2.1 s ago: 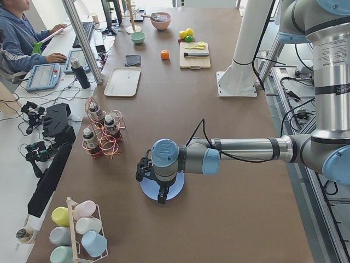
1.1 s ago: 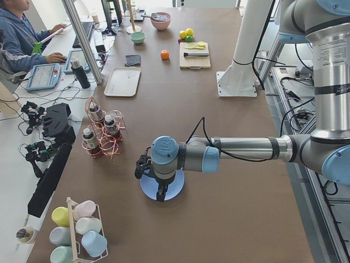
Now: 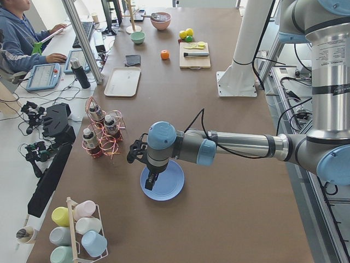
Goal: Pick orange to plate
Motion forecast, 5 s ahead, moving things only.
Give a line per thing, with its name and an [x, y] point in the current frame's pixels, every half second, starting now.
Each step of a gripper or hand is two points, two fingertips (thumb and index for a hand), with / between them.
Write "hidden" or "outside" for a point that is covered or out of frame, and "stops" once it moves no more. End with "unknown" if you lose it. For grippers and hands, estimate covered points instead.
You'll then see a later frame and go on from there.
blue plate: [162, 180] [162, 180] [162, 180] [162, 180] [162, 180] [162, 180] [163, 171] [163, 158] [163, 145] [163, 112] [165, 88]
robot's left gripper: [151, 186]/[159, 167] [150, 181]/[159, 162] [143, 178]/[152, 160] [141, 199]/[149, 181] [147, 210]/[155, 193] [153, 211]/[160, 195] [159, 208]/[163, 198] [163, 196]/[164, 195] [159, 168]/[159, 167] [157, 129]/[157, 129] [163, 100]/[163, 100]
robot's right gripper: [175, 4]/[173, 1] [171, 5]/[170, 2] [167, 18]/[166, 14] [167, 26]/[165, 22] [167, 30]/[164, 25] stops

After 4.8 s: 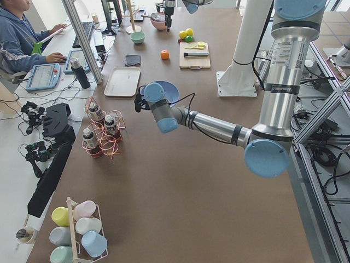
blue plate: [162, 95] [168, 81] stops
robot's left gripper: [159, 112]/[159, 112] [167, 93]/[167, 93] [169, 92]/[169, 92] [168, 96]/[169, 91] [155, 100]/[156, 88] [144, 119]/[149, 105] [144, 141]/[150, 126] [149, 151]/[154, 136] [151, 153]/[156, 138] stops
robot's right gripper: [166, 32]/[164, 26] [166, 32]/[164, 27] [166, 32]/[165, 27] [166, 33]/[165, 28] [163, 37]/[163, 32] [160, 45]/[160, 40] [160, 52]/[160, 46] [162, 56]/[162, 50] [162, 59]/[162, 52] stops

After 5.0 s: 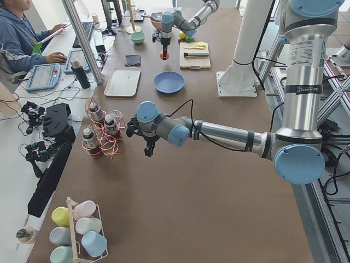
orange fruit: [165, 55] [166, 66] [168, 76] [168, 80] [168, 81] stops
hand on the left: [61, 55]/[67, 57] [61, 55]/[67, 57] [61, 55]/[67, 57] [60, 55]/[66, 57] [59, 54]/[65, 56] [59, 53]/[63, 55] [51, 50]/[54, 53] [43, 48]/[45, 51] [47, 50]/[49, 53] stops
robot's left gripper: [151, 154]/[156, 138] [153, 155]/[158, 140] [154, 157]/[159, 141] [155, 157]/[160, 141] [156, 160]/[161, 144] [162, 172]/[165, 155] [159, 193]/[164, 173] [159, 198]/[165, 177] stops
robot's right gripper: [162, 60]/[162, 55] [161, 74]/[163, 69] [162, 83]/[166, 77] [164, 85]/[167, 79] [160, 80]/[163, 73] [154, 63]/[157, 56] [156, 43]/[156, 36] [161, 21]/[160, 15] [169, 7]/[169, 2] [173, 4]/outside [175, 5]/outside

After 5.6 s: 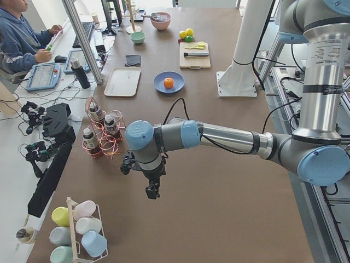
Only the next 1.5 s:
hand on the right: [57, 31]/[62, 28] [30, 9]/[31, 4] [27, 8]/[27, 2] [29, 9]/[27, 3]

